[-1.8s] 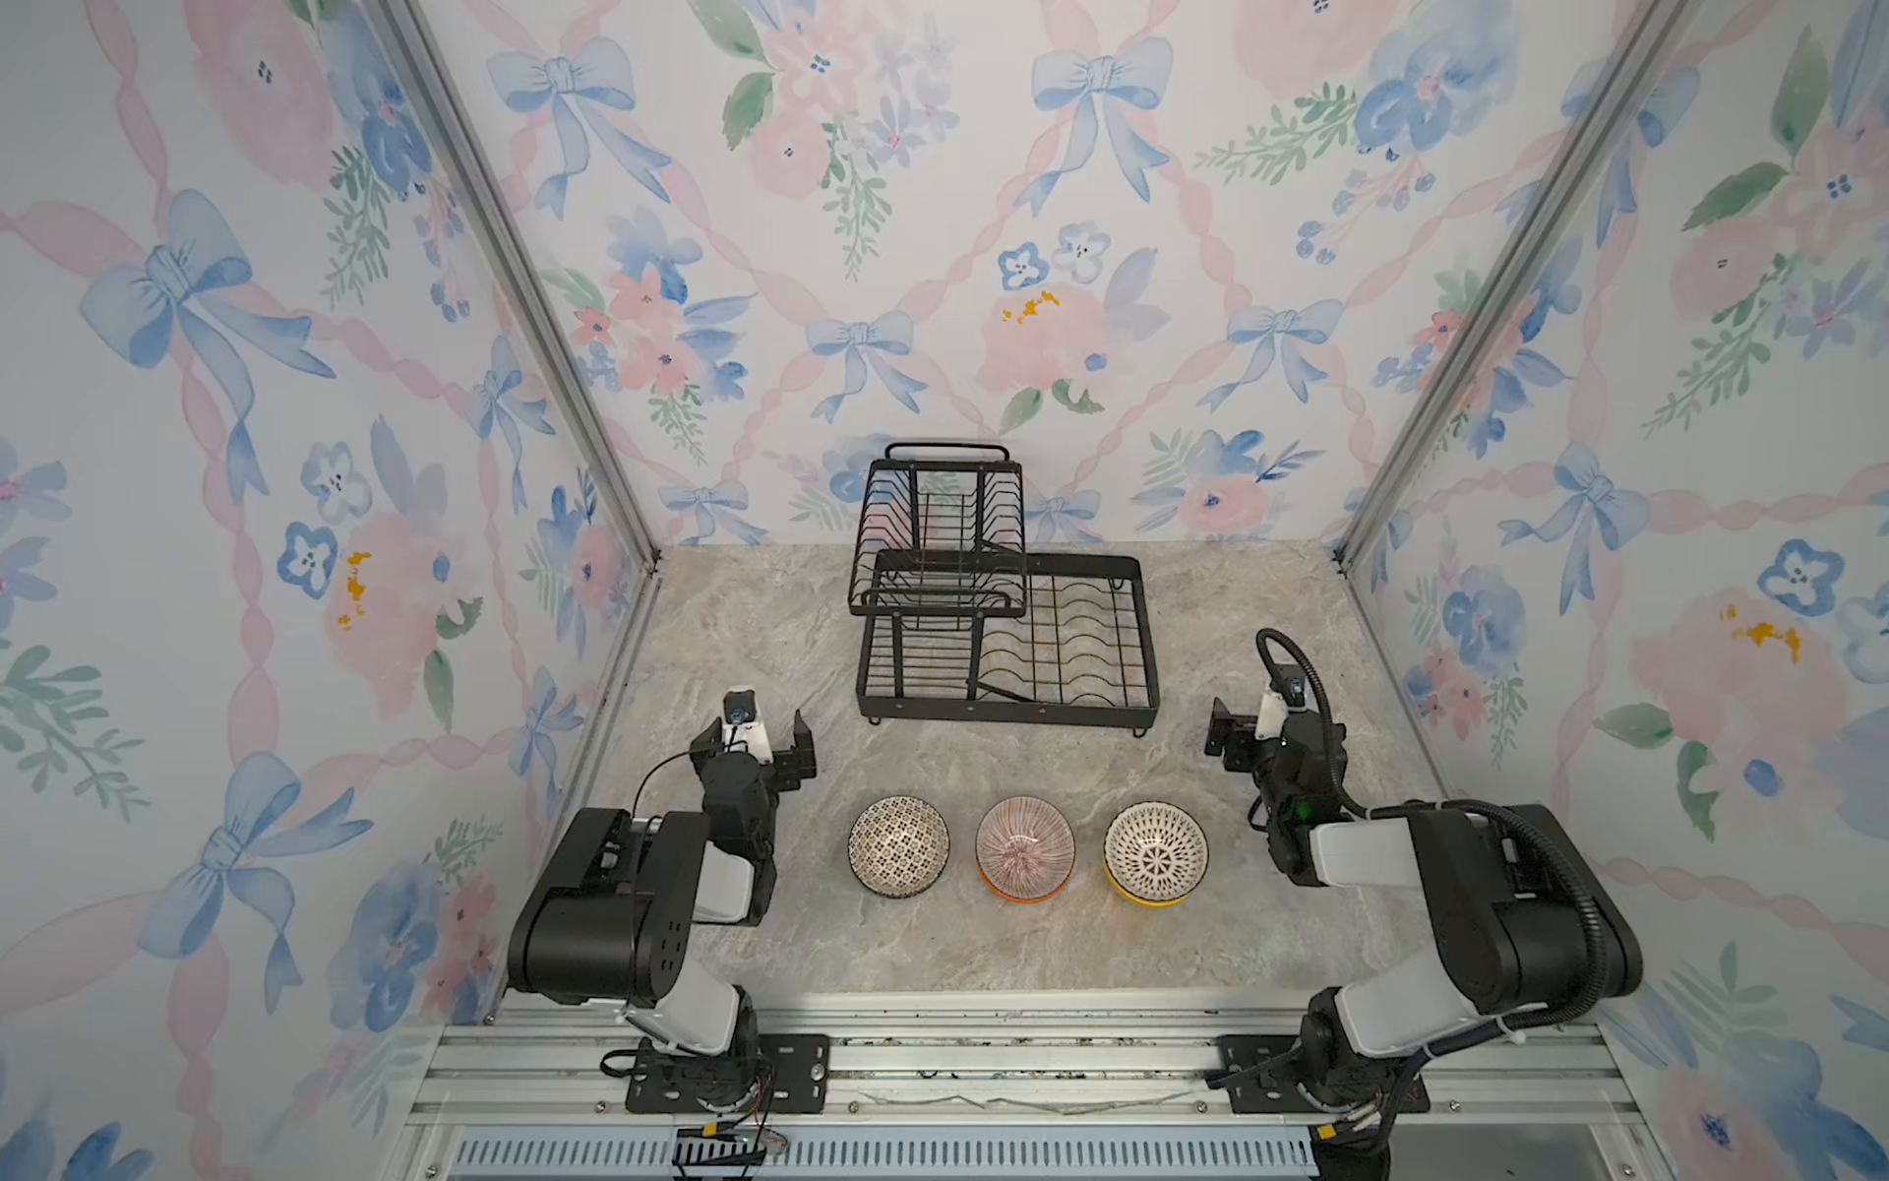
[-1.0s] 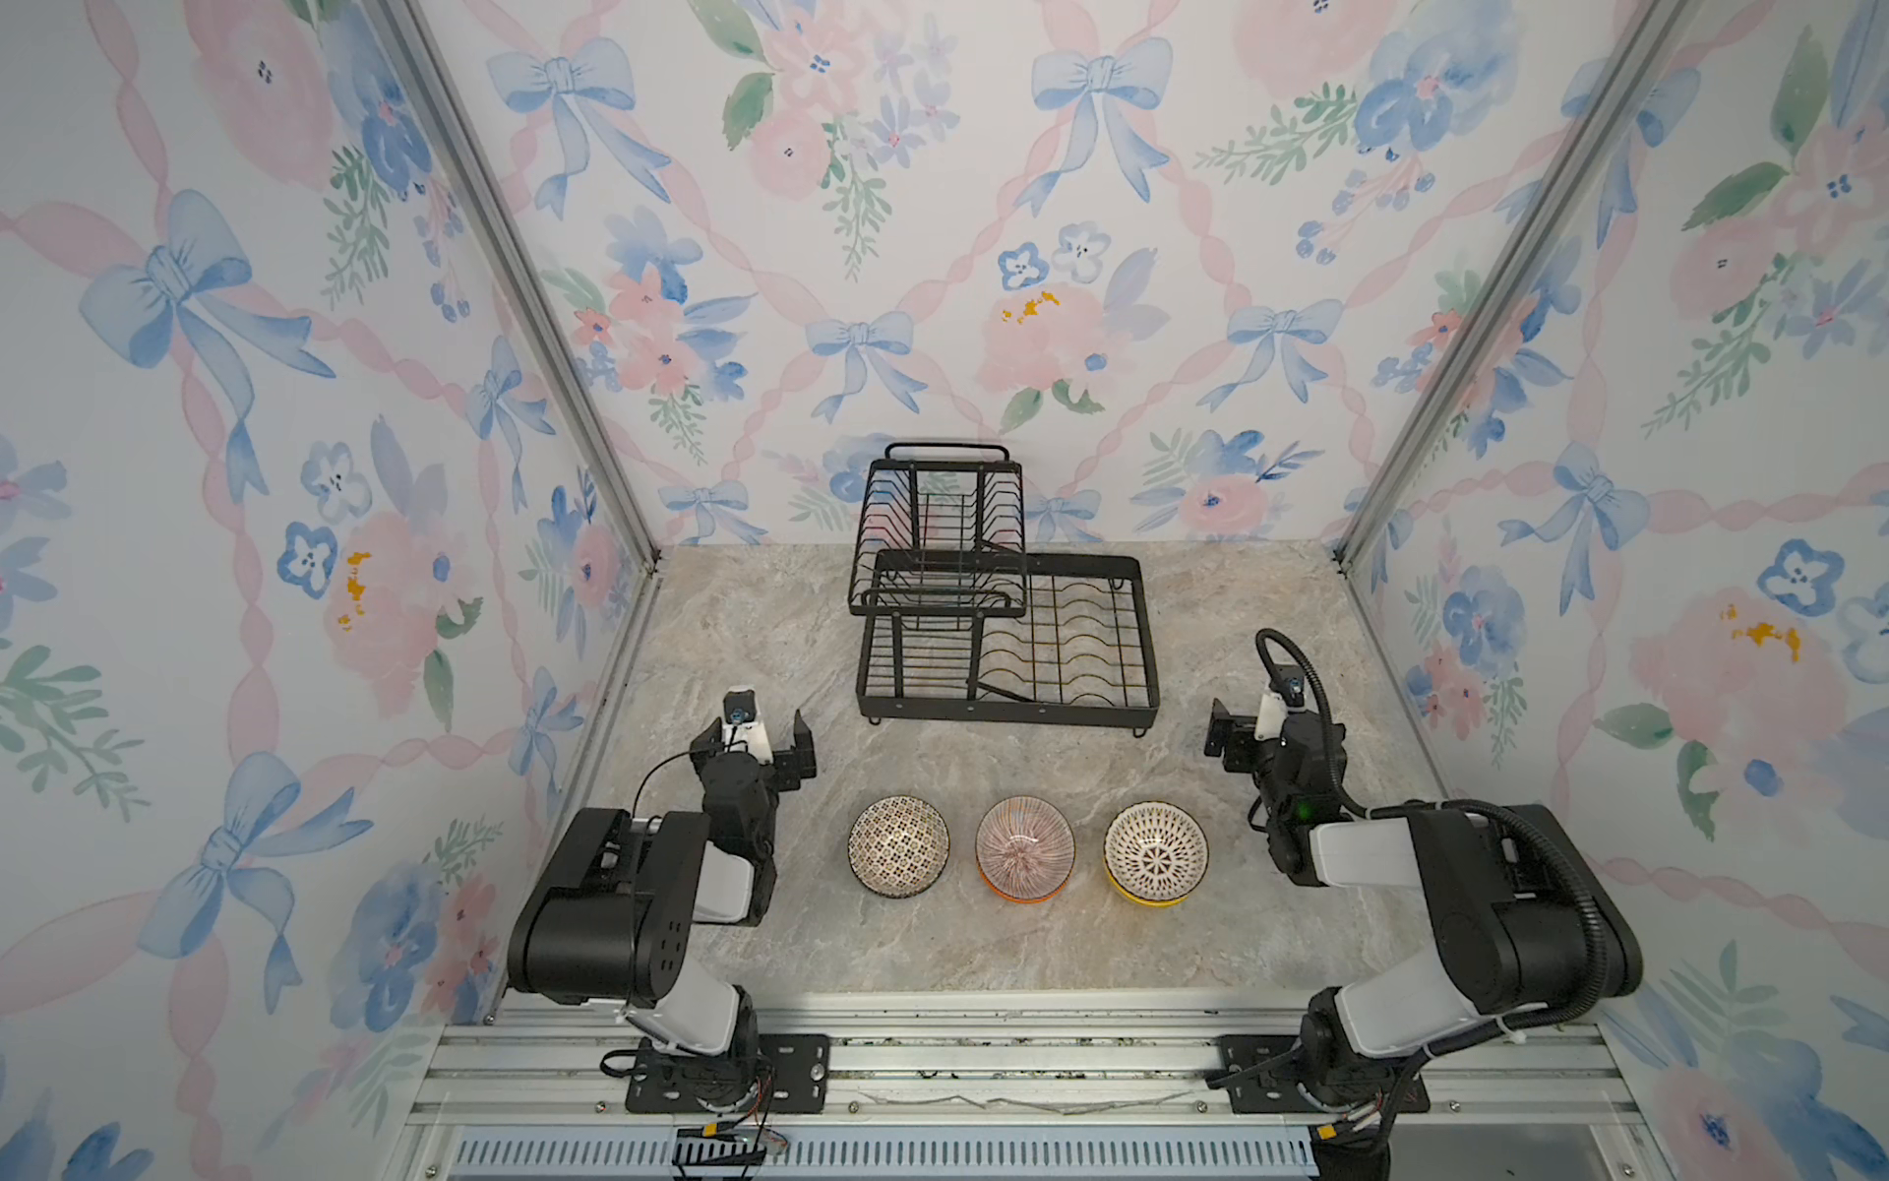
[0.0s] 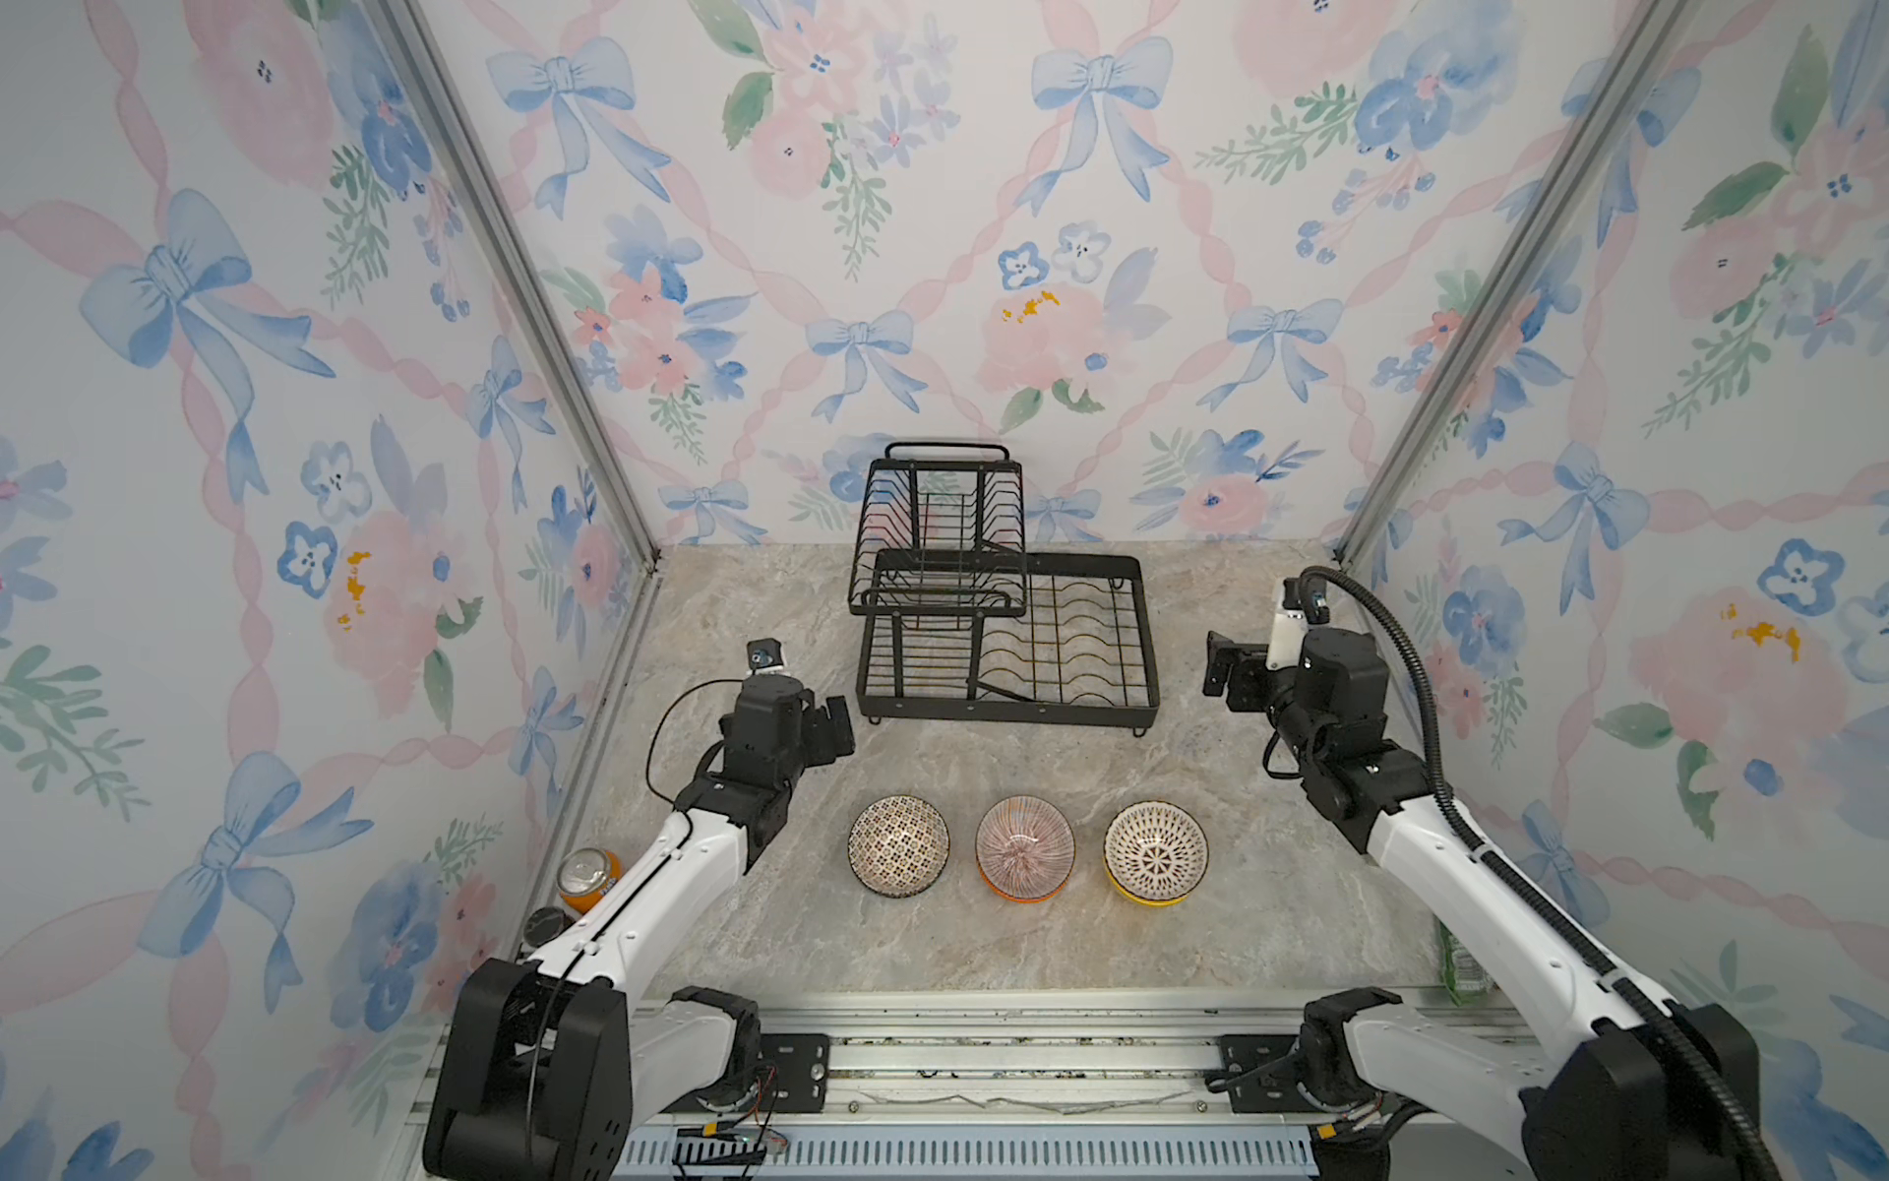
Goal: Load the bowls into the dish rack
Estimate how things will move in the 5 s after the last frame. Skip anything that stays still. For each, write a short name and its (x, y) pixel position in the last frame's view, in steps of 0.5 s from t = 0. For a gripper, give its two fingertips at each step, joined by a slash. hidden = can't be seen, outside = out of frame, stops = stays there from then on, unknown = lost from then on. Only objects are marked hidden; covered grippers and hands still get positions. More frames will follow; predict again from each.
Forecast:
brown and white patterned bowl: (897, 844) (897, 844) (899, 844) (904, 844) (911, 844) (915, 843) (915, 841) (917, 841) (920, 836) (919, 821) (941, 781)
robot's left gripper: (765, 717)/(838, 705) (807, 782)/(879, 771) (834, 843)/(906, 841) (855, 846)/(875, 845) (867, 840)/(869, 840) (868, 831)/(871, 831) (864, 835)/(880, 835) (871, 839)/(878, 839) (876, 837)/(878, 837) (874, 817)/(877, 817) (875, 771)/(878, 772)
robot's right gripper: (1209, 638)/(1290, 639) (1160, 693)/(1236, 684) (1159, 697)/(1235, 688) (1157, 702)/(1233, 694) (1157, 703)/(1232, 694) (1153, 706)/(1227, 697) (1150, 708)/(1225, 699) (1150, 709)/(1225, 699) (1150, 709)/(1224, 699) (1145, 711)/(1218, 700) (1126, 703)/(1194, 689)

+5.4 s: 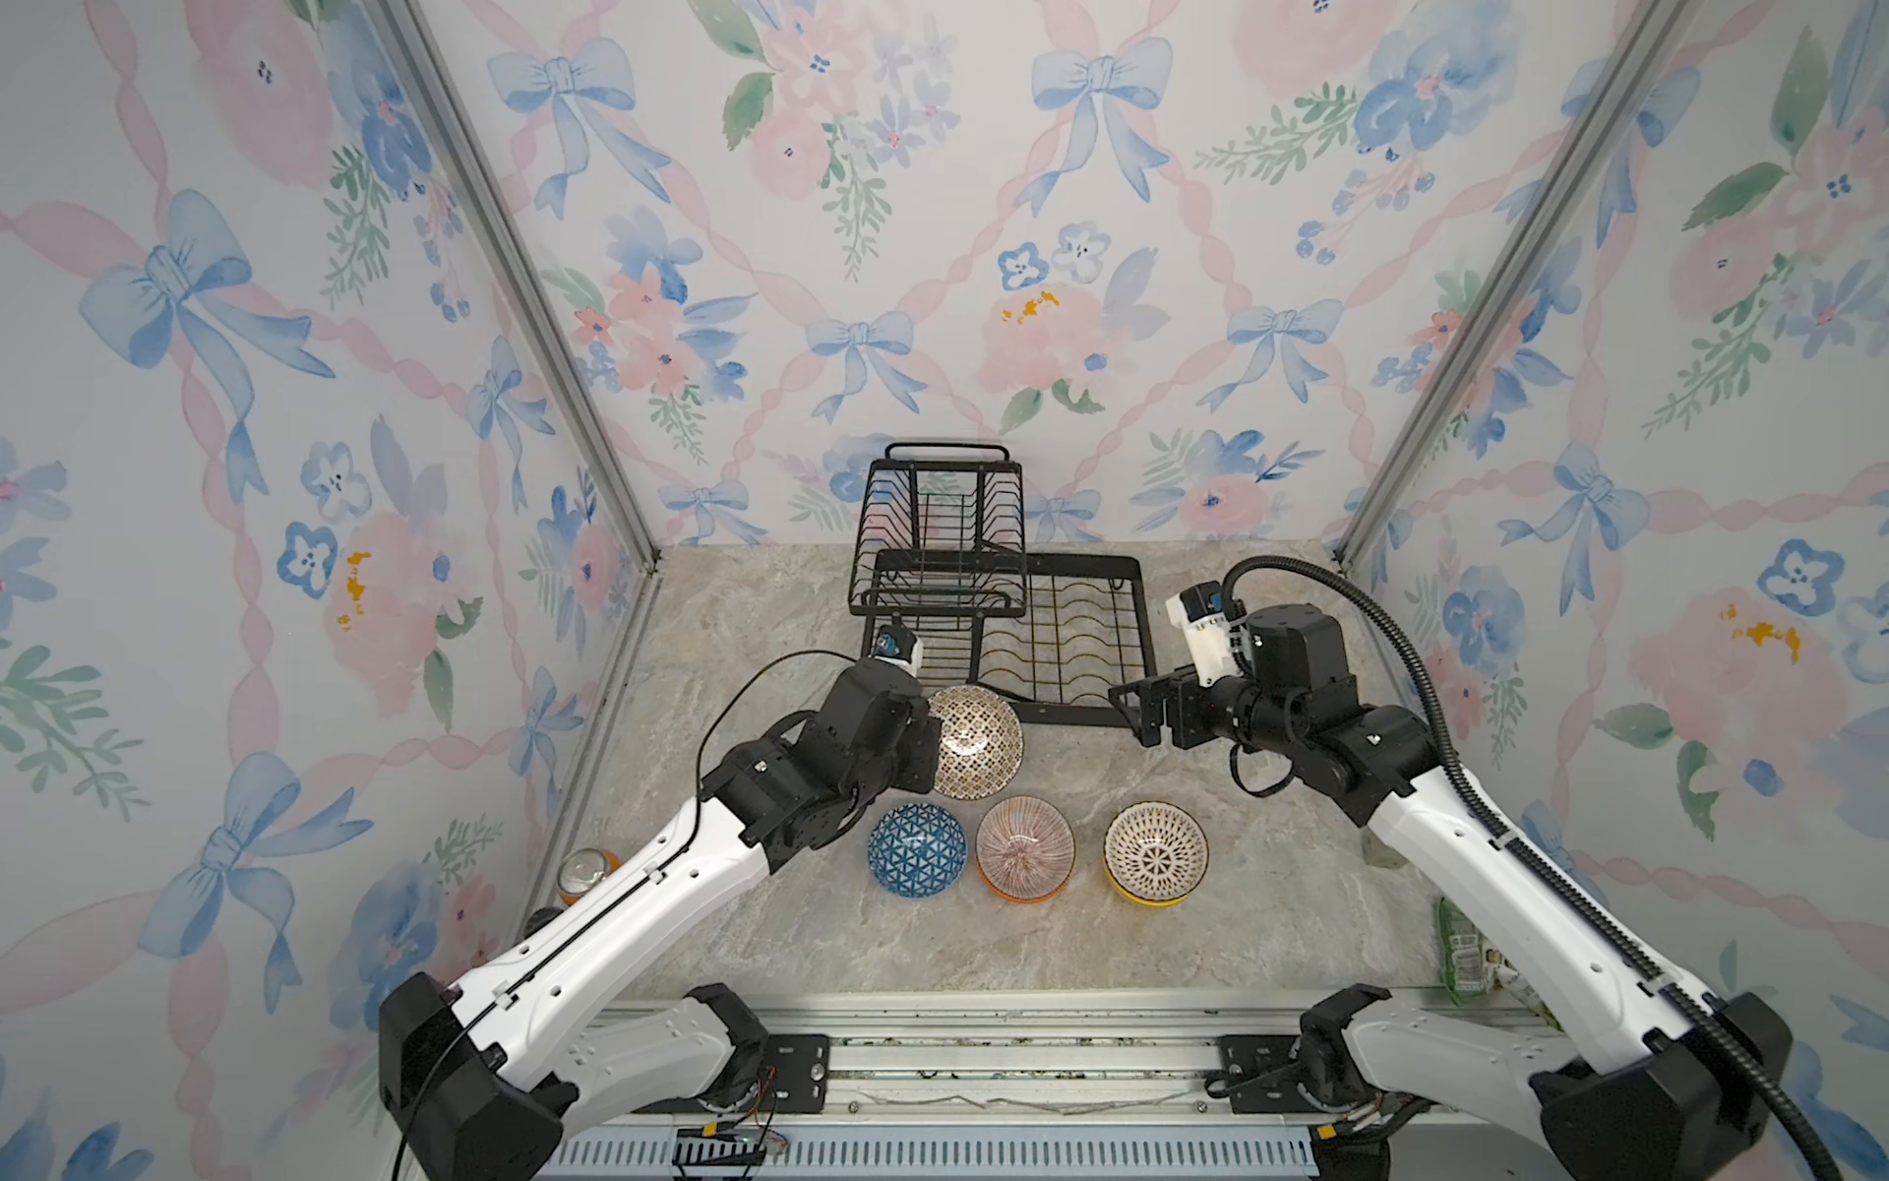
brown and white patterned bowl: (968, 741) (1017, 725) (1059, 712) (1071, 712) (1083, 712) (1086, 699) (1088, 687) (1086, 653) (1074, 619) (1061, 601) (1048, 587)
robot's left gripper: (921, 727)/(923, 728) (985, 697)/(988, 697) (1015, 689)/(1017, 689) (1030, 681)/(1032, 682) (1033, 686)/(1053, 693) (931, 693)/(1007, 716) (908, 704)/(978, 731) (918, 709)/(985, 738) stops
robot's right gripper: (1110, 695)/(1174, 675) (1083, 717)/(1141, 690) (1089, 697)/(1127, 688) (1100, 696)/(1112, 694) (1115, 697)/(1119, 696) (1130, 687)/(1135, 684) (1128, 656)/(1131, 652) (1106, 620)/(1109, 616) (1091, 605)/(1092, 602) (1076, 570)/(1078, 567) (1061, 561)/(1062, 558)

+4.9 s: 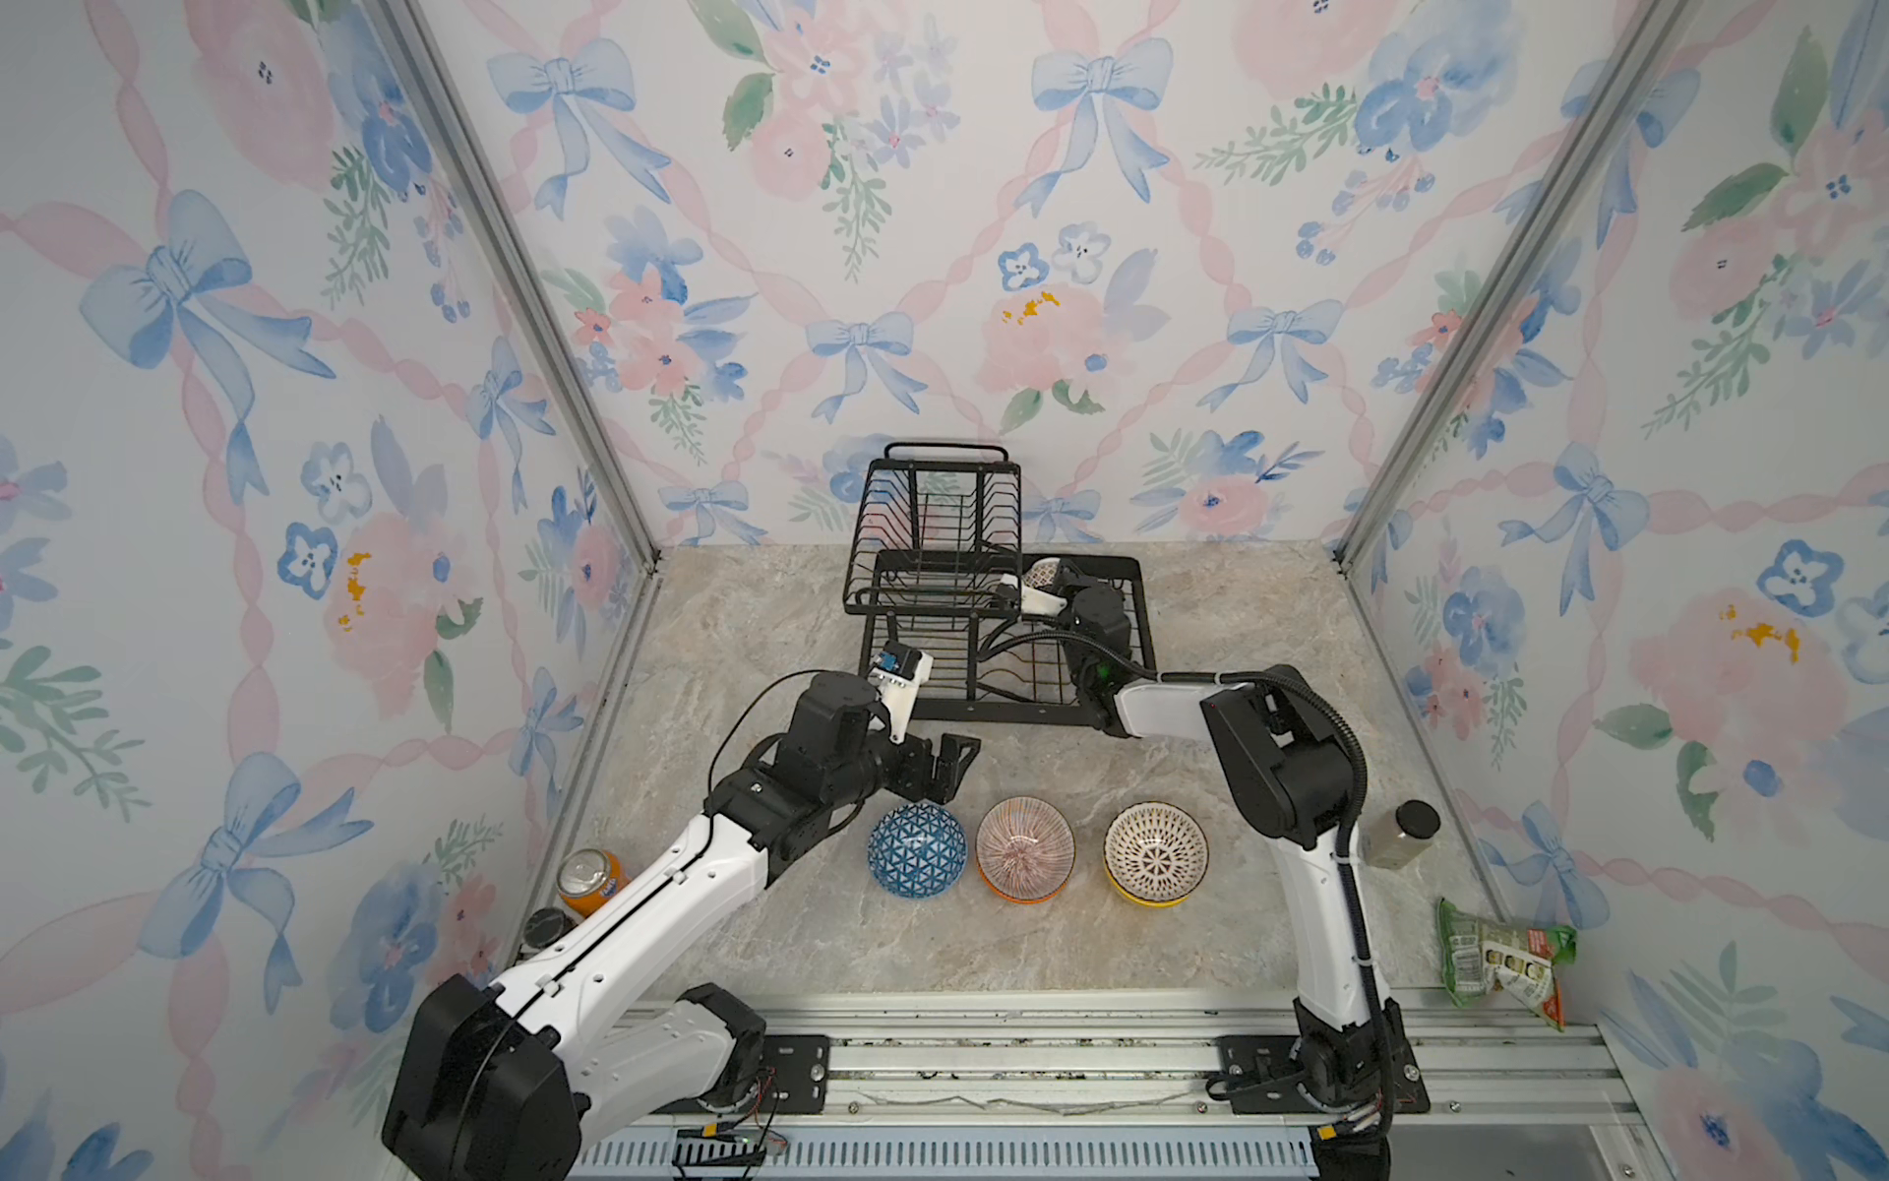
brown and white patterned bowl: (1051, 588) (1036, 583) (1024, 579) (1017, 575) (1012, 573) (1009, 573) (1007, 573) stops
robot's right gripper: (1064, 564)/(1065, 560) (1051, 555)/(1052, 552) (1040, 548)/(1041, 545) (1031, 544)/(1033, 541) (1028, 542)/(1030, 540) (1021, 547)/(1023, 544) (1016, 548)/(1018, 545) (1017, 540)/(1019, 538) (1014, 551)/(1015, 548) (1004, 555)/(1006, 552) (1004, 564)/(1005, 560)

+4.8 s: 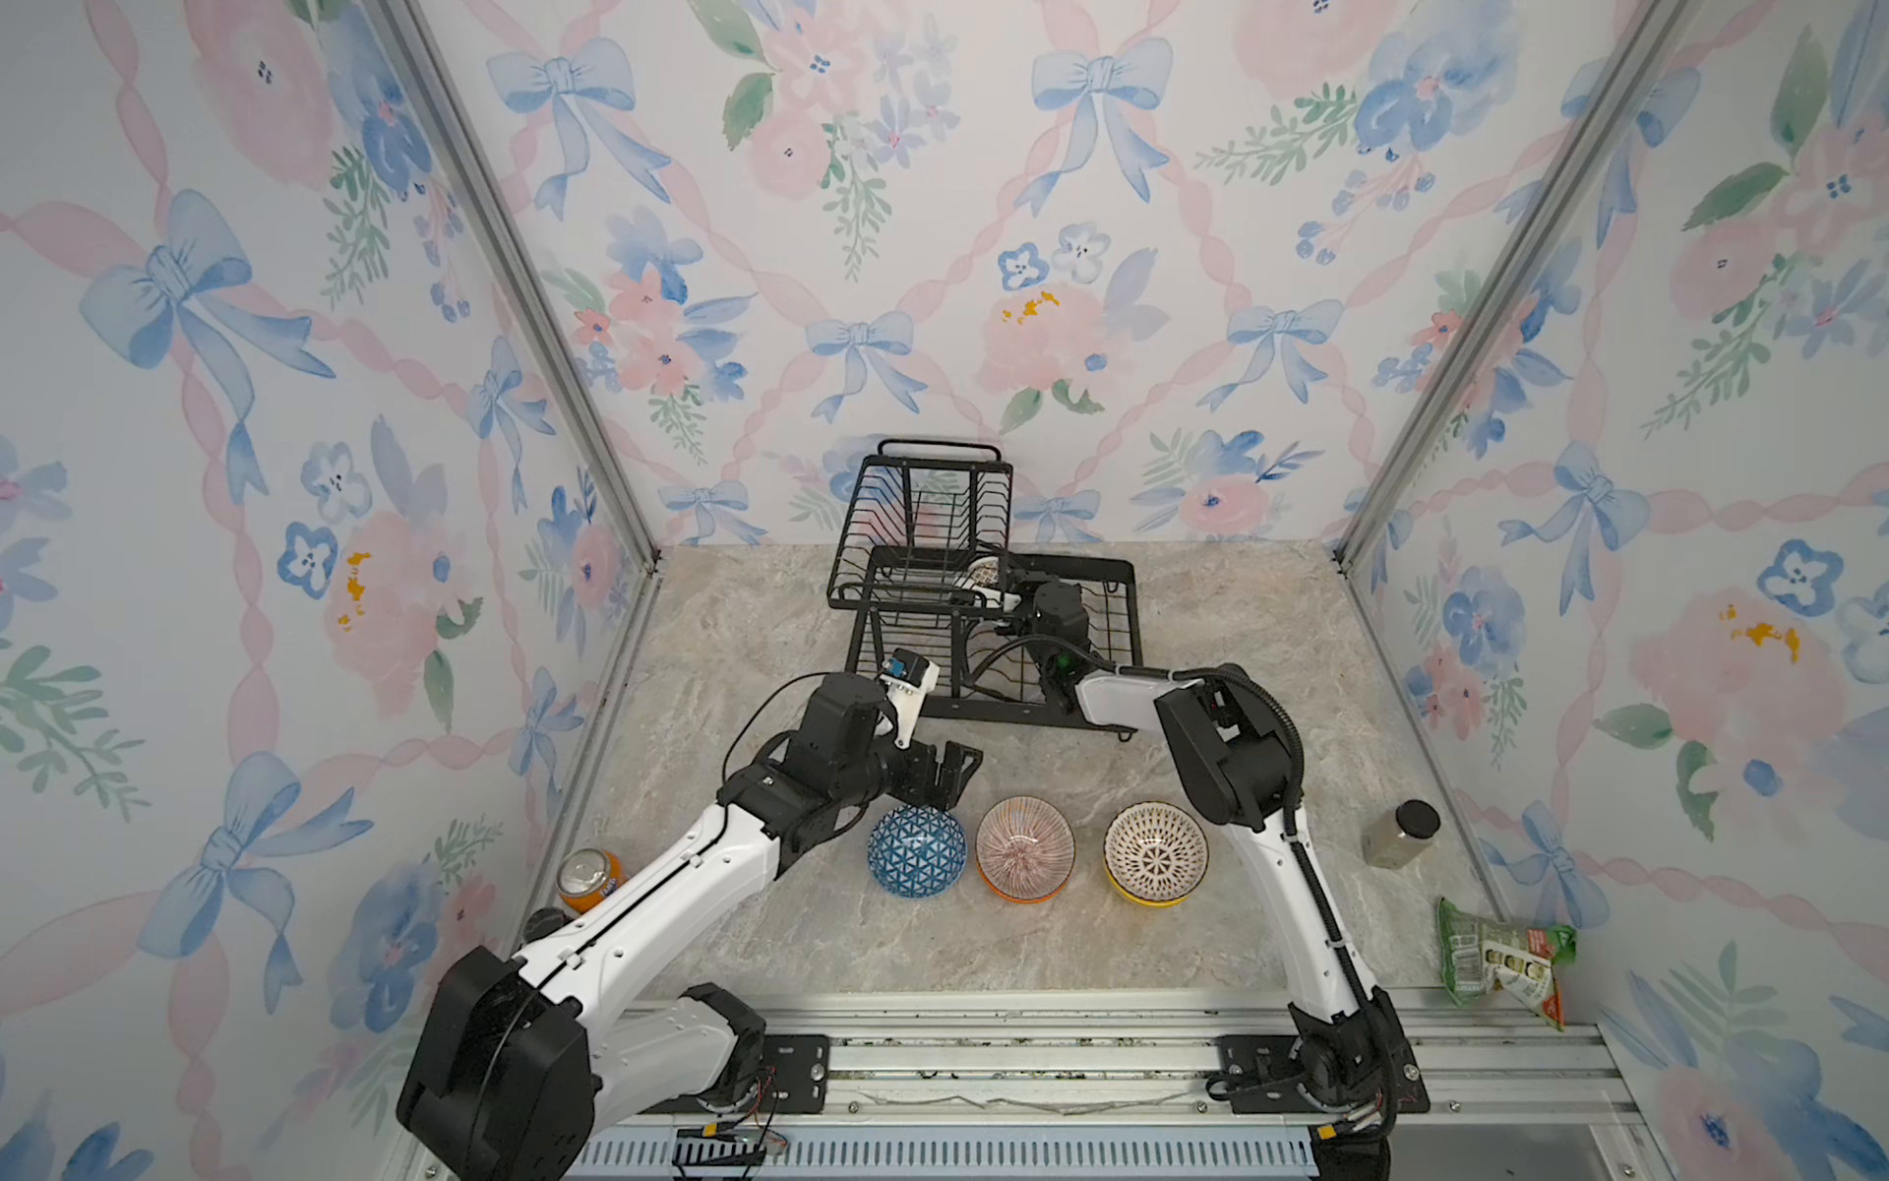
robot's left gripper: (916, 733)/(979, 758) (916, 734)/(980, 759) (916, 733)/(980, 759) (916, 734)/(979, 759) (913, 735)/(978, 759) (881, 766)/(948, 782) (849, 802)/(920, 805) (854, 833)/(910, 832) (868, 844)/(902, 843) (882, 847)/(888, 847) (866, 839)/(870, 839)
robot's right gripper: (1001, 564)/(1003, 561) (1008, 565)/(1010, 562) (1011, 574)/(1015, 565) (1016, 588)/(1023, 570) (1028, 613)/(1056, 560) (1063, 628)/(1107, 577) (1091, 646)/(1159, 608) (1101, 669)/(1168, 642) (1095, 680)/(1160, 654) stops

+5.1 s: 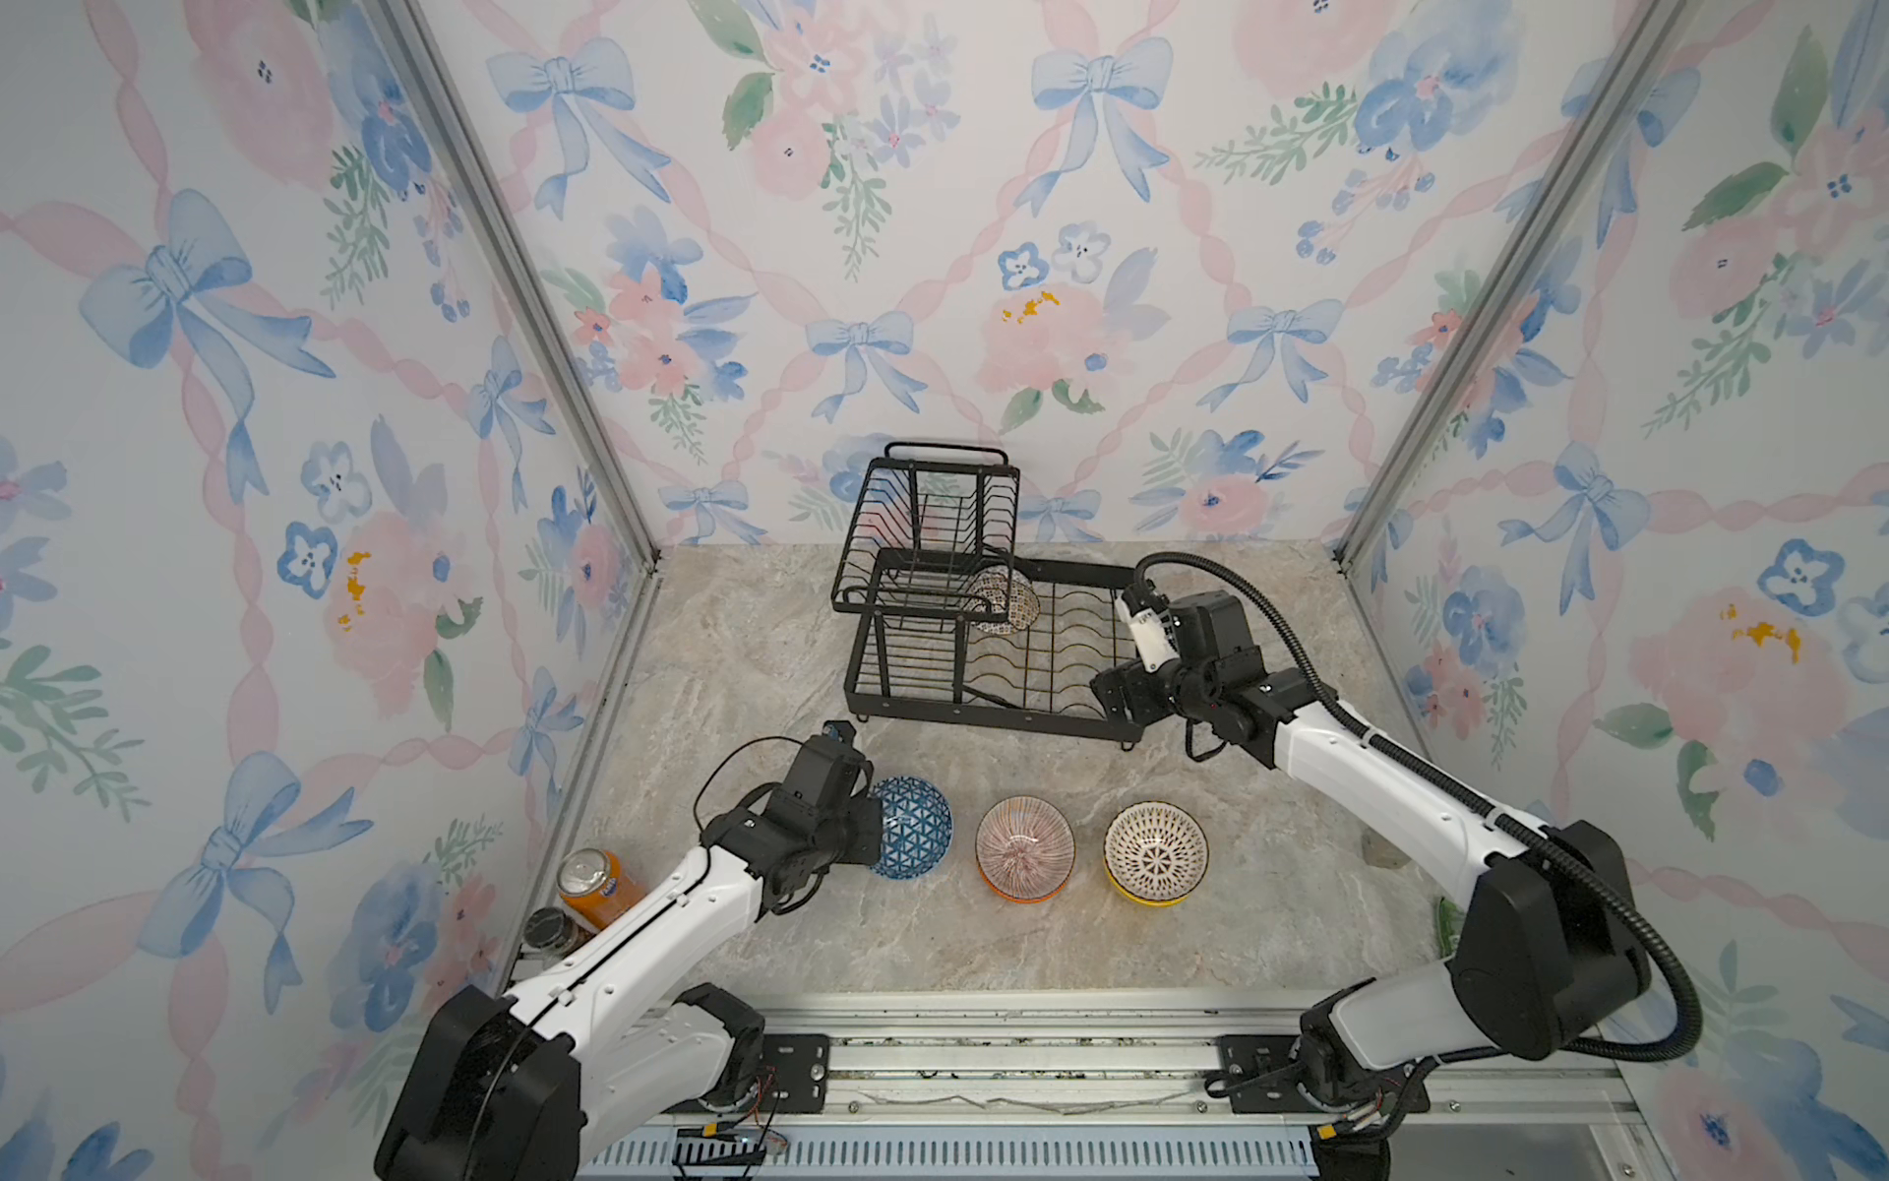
blue patterned bowl: (903, 827) (939, 726) (1014, 684) (1051, 667) (1063, 667) (1071, 667) (1075, 673) (1084, 684) (1099, 671) (1110, 614) (1092, 599)
robot's left gripper: (863, 822)/(867, 822) (898, 710)/(901, 711) (974, 649)/(978, 651) (1023, 634)/(1027, 636) (1028, 632)/(1032, 633) (1031, 633)/(1035, 634) (1033, 627)/(1056, 641) (1014, 616)/(1087, 662) (936, 638)/(1009, 674) (891, 682)/(966, 713) (873, 694)/(948, 721)
robot's right gripper: (1094, 685)/(1158, 658) (1095, 677)/(1158, 647) (1062, 659)/(1125, 614) (1046, 663)/(1111, 626) (1071, 649)/(1096, 636) (1085, 639)/(1098, 633) (1087, 647)/(1099, 641) (1096, 654)/(1108, 649) (1128, 640)/(1140, 634) (1135, 587)/(1146, 581) (1112, 567)/(1120, 560)

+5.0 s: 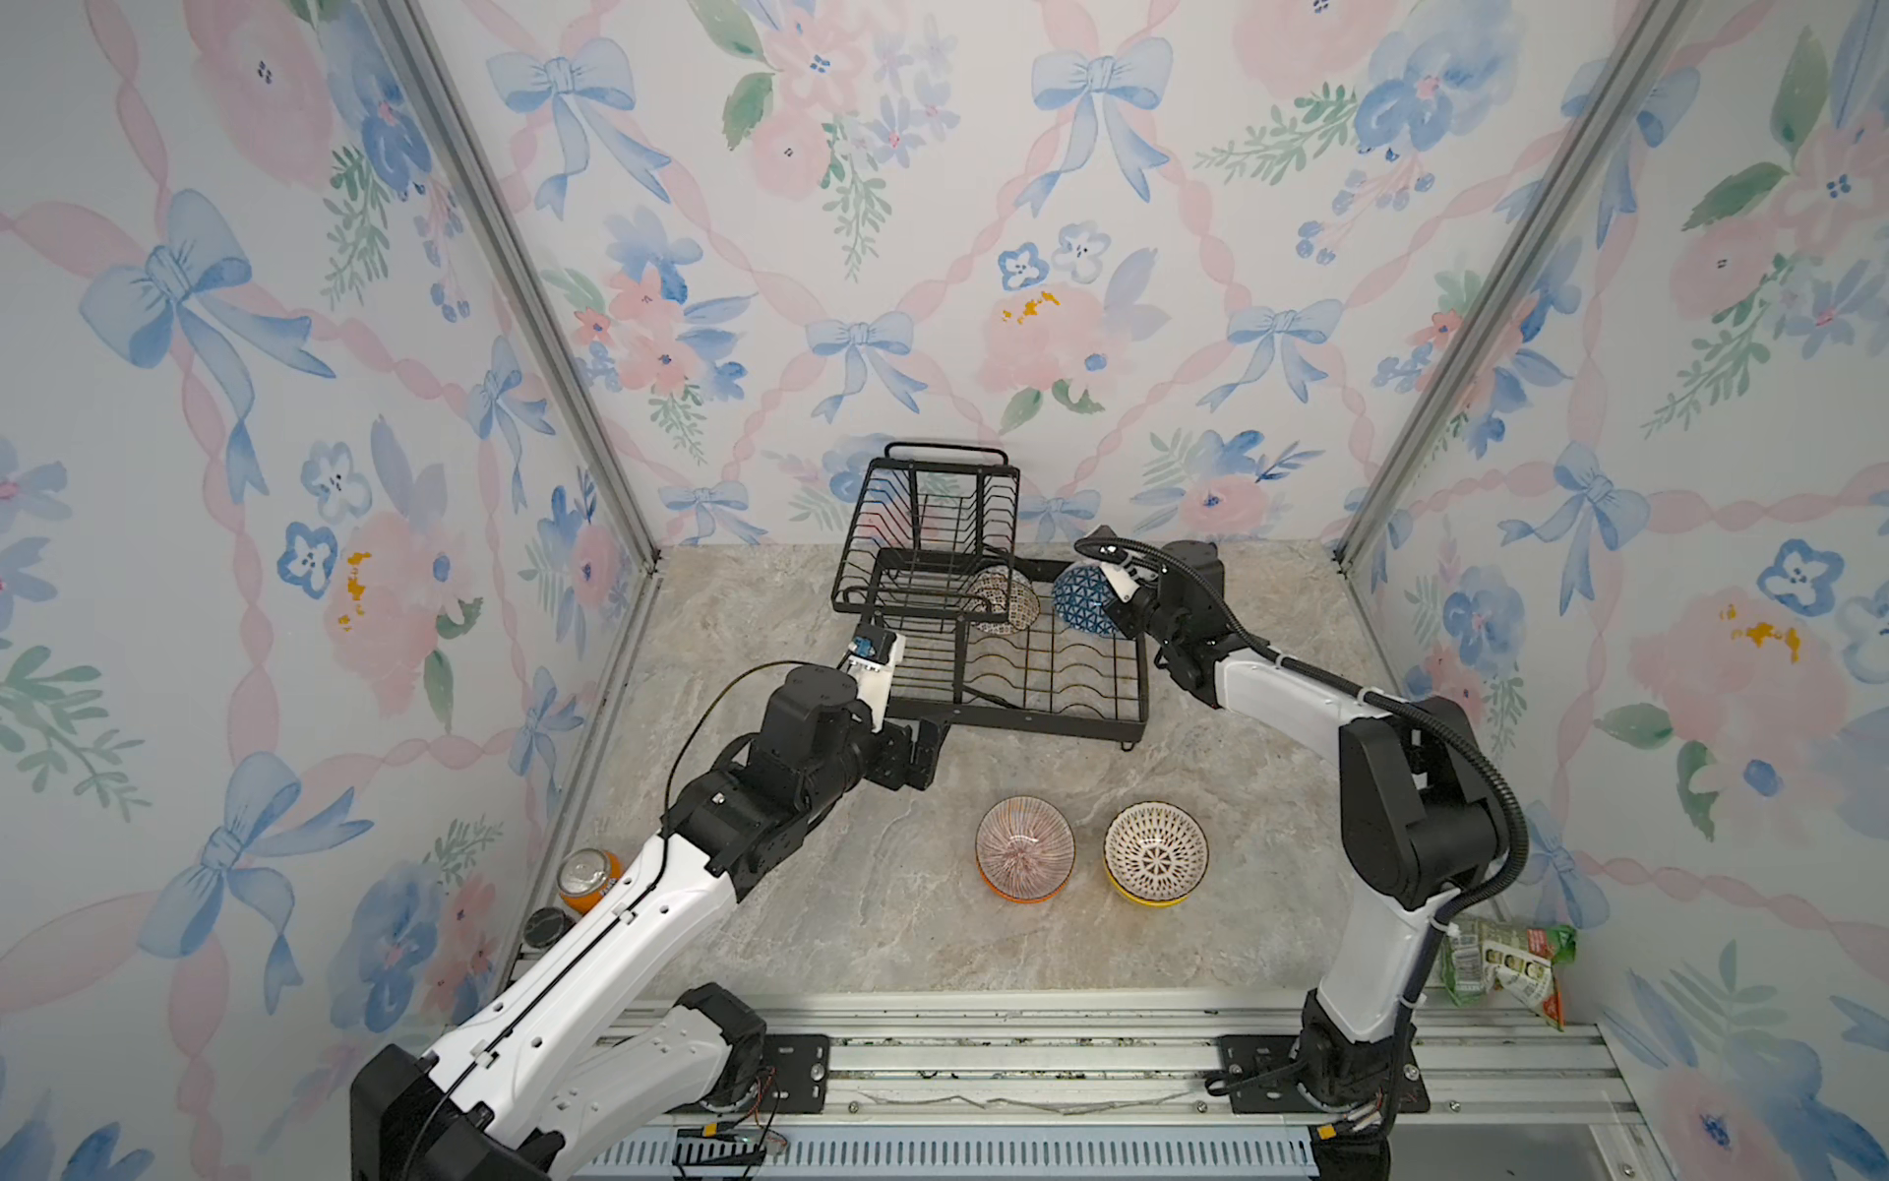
robot's right gripper: (1112, 567)/(1120, 560) (1110, 552)/(1117, 545) (1095, 553)/(1100, 547) (1094, 552)/(1098, 546) (1093, 558)/(1096, 552) (1093, 559)/(1095, 554) (1093, 565)/(1096, 560) (1091, 571)/(1099, 553) (1089, 582)/(1118, 532) (1102, 566)/(1158, 519) (1101, 619)/(1172, 586)

